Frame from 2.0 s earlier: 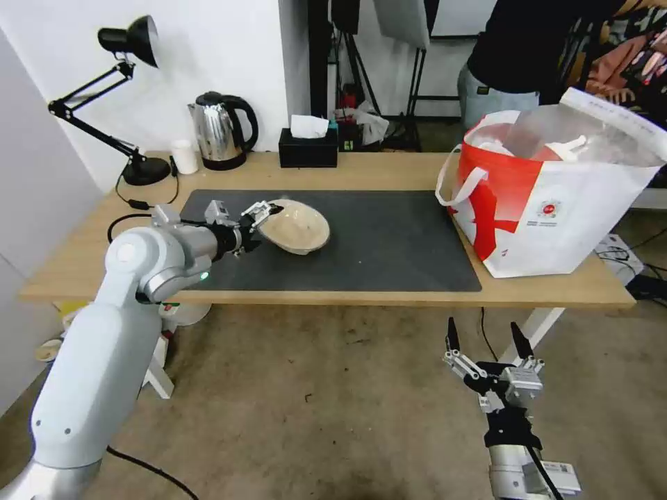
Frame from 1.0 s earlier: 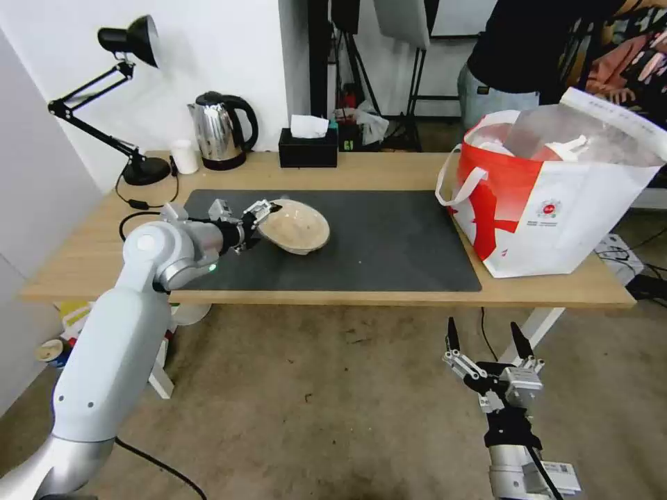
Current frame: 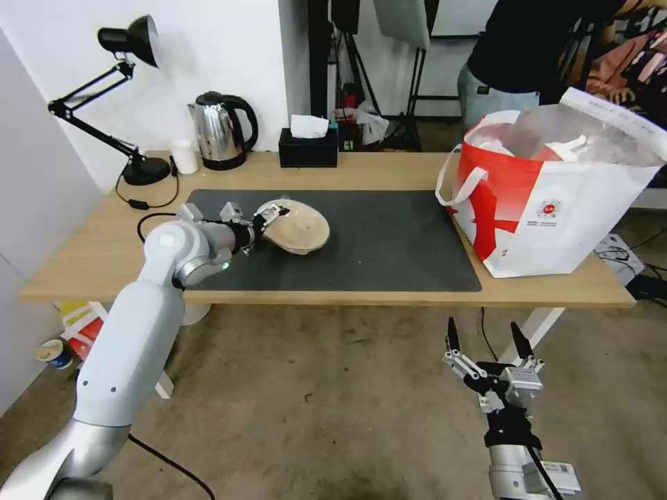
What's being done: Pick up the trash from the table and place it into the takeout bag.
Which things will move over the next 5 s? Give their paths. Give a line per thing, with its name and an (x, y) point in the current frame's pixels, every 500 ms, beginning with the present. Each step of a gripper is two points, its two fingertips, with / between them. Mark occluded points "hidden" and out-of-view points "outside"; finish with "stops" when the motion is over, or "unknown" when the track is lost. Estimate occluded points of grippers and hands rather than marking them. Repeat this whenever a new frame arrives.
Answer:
beige disposable bowl: (293, 226) (295, 225) (297, 225) (298, 224) (291, 224) (298, 199) (327, 158) (356, 129) (390, 101) (426, 69) (461, 50)
robot's left gripper: (269, 242)/(289, 212) (271, 240)/(290, 215) (277, 240)/(292, 220) (278, 234)/(283, 228) (274, 230)/(274, 230) (280, 206)/(280, 206) (307, 166)/(307, 166) (342, 133)/(342, 133) (369, 108)/(369, 108) (398, 77)/(398, 77) (418, 60)/(418, 60)

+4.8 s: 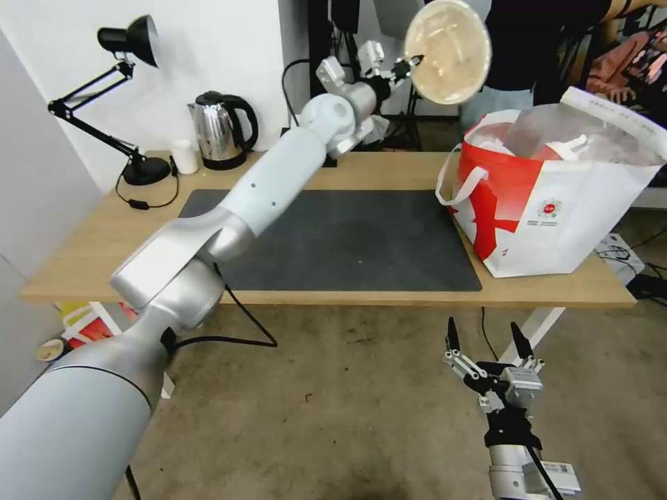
beige disposable bowl: (448, 51) (479, 49) (507, 75) (519, 100) (510, 107) (497, 95) (481, 89) (470, 88) (478, 105) (485, 121) (486, 132)
robot's left gripper: (412, 64)/(412, 63) (444, 52)/(444, 52) (485, 68)/(485, 68) (498, 107)/(499, 107) (481, 114)/(482, 113) (473, 85)/(473, 84) (455, 65)/(455, 65) (446, 87)/(446, 87) (448, 91)/(448, 91) (465, 112)/(465, 112) (465, 134)/(466, 134)

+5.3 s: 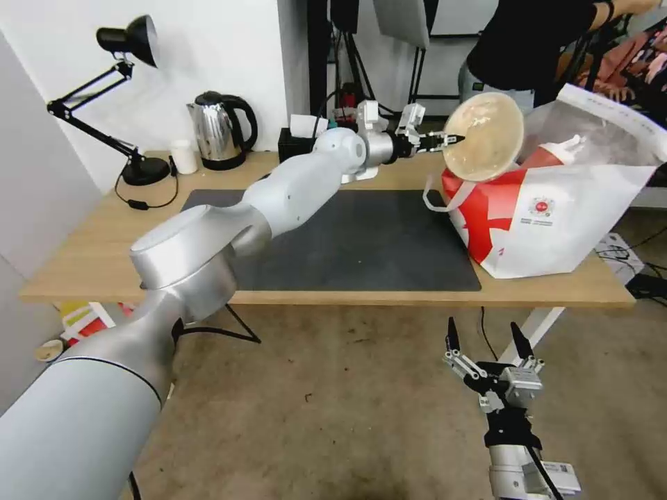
beige disposable bowl: (484, 136) (479, 109) (479, 84) (474, 81) (472, 90) (473, 111) (474, 134) (475, 144) (475, 138) (482, 137) (498, 153)
robot's left gripper: (456, 141)/(461, 140) (454, 100)/(454, 100) (455, 84)/(455, 84) (450, 78)/(450, 78) (448, 89)/(448, 89) (453, 112)/(453, 112) (453, 138)/(453, 138) (456, 139)/(456, 139) (454, 133)/(454, 133) (460, 132)/(464, 133) (455, 133)/(480, 141)

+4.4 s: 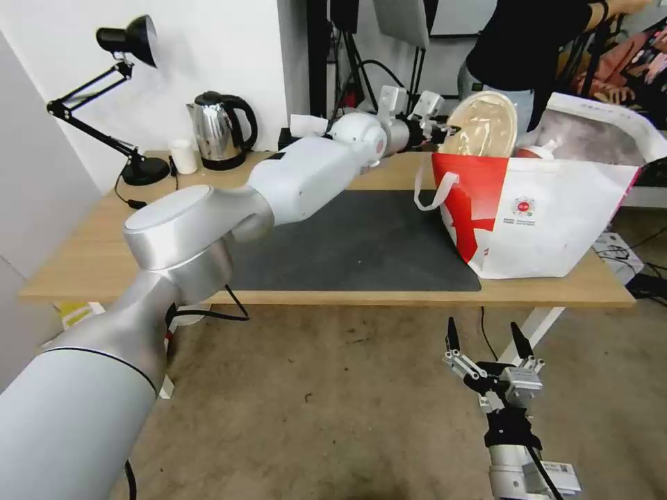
beige disposable bowl: (478, 133) (495, 150) (511, 166) (518, 173) stops
robot's left gripper: (458, 130)/(459, 130) (459, 133)/(478, 139) (446, 134)/(482, 146) (447, 128)/(484, 138) (461, 88)/(502, 91) (435, 35)/(478, 35) (320, 12)/(361, 25) (224, 23)/(271, 39) (174, 124)/(230, 139) (143, 192)/(207, 199) (190, 251)/(243, 253)

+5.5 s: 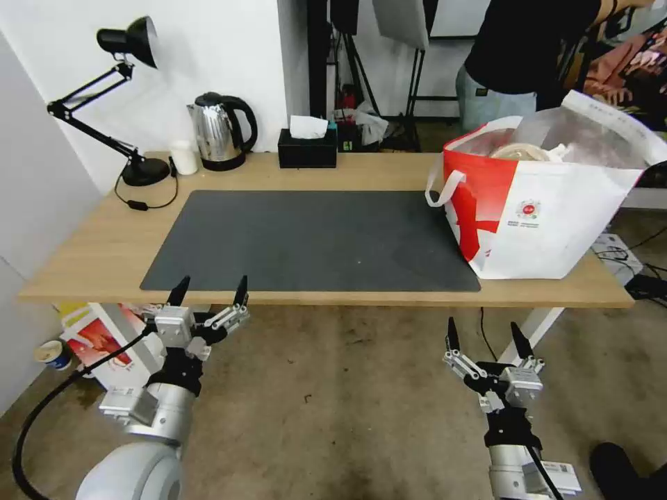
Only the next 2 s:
robot's left gripper: (191, 279)/(245, 279) (200, 302)/(254, 304) (190, 324)/(245, 323) stops

